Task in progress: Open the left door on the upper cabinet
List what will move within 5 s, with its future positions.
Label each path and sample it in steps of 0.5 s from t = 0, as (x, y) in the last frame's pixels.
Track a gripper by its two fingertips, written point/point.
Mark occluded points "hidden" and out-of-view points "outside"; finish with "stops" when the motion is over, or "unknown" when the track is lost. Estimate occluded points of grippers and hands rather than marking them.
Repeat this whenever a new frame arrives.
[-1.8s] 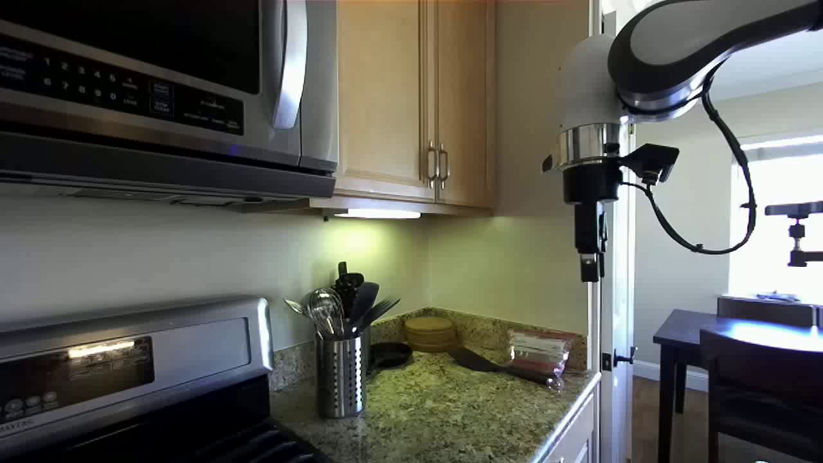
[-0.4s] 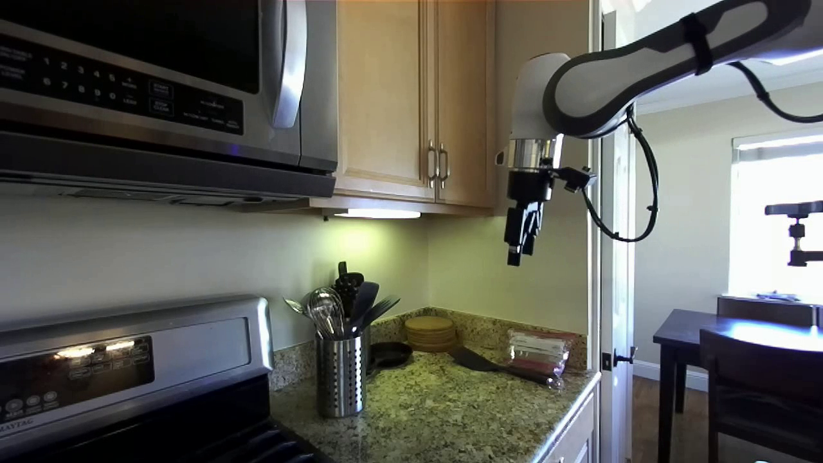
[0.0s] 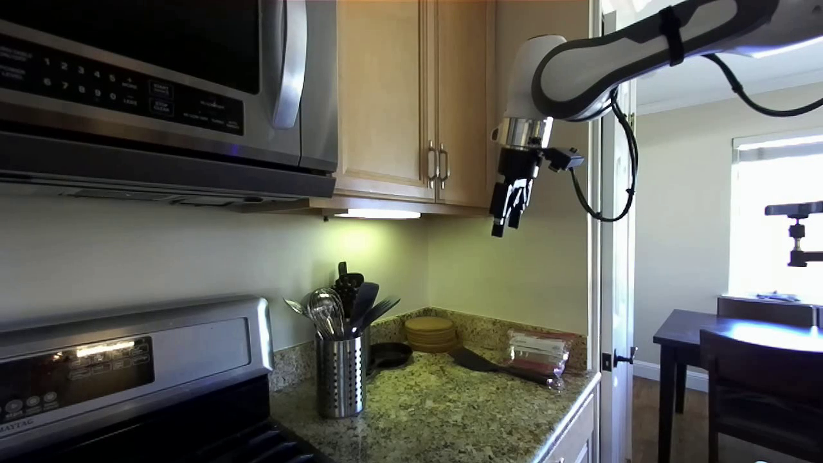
wooden cabinet door with metal handle: (385, 95) (385, 95) (385, 95) (385, 95) (385, 95) (385, 95) (385, 95) (385, 95) (386, 95) (392, 95) (405, 94)
gripper: (512, 227)/(497, 235) (511, 227)/(496, 236) (490, 201)/(471, 207) (481, 188)/(460, 192) (468, 172)/(444, 171) (456, 160)/(437, 157) (444, 171)/(427, 168) (438, 165)/(434, 164) (438, 165)/(434, 164) (449, 162)/(445, 162) (472, 154)/(468, 155)

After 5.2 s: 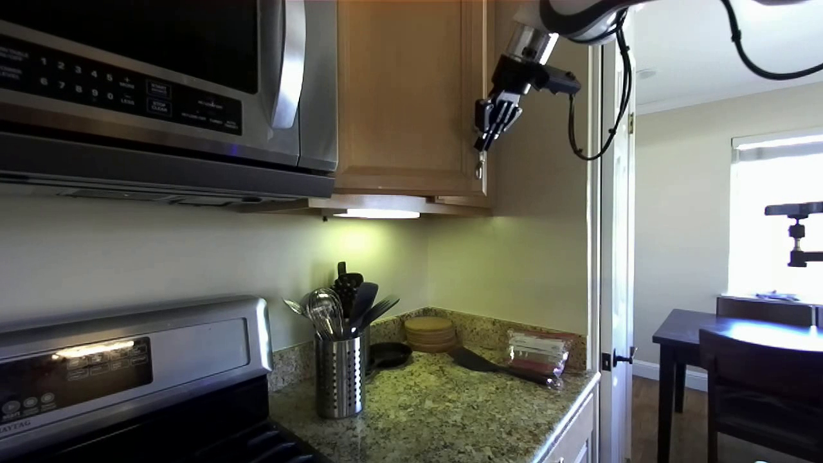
wooden cabinet door with metal handle: (411, 94) (418, 92) (422, 91) (422, 91) (422, 91) (422, 91) (422, 91) (422, 91) (420, 91) (410, 89) (394, 87)
gripper: (483, 149)/(479, 149) (495, 125)/(493, 125) (505, 132)/(501, 130) (541, 158)/(534, 153) (556, 165)/(540, 169) (539, 171)/(514, 175) (509, 178)/(482, 178) (496, 171)/(470, 166) (488, 161)/(464, 154) (466, 157)/(448, 147) (473, 173)/(455, 166)

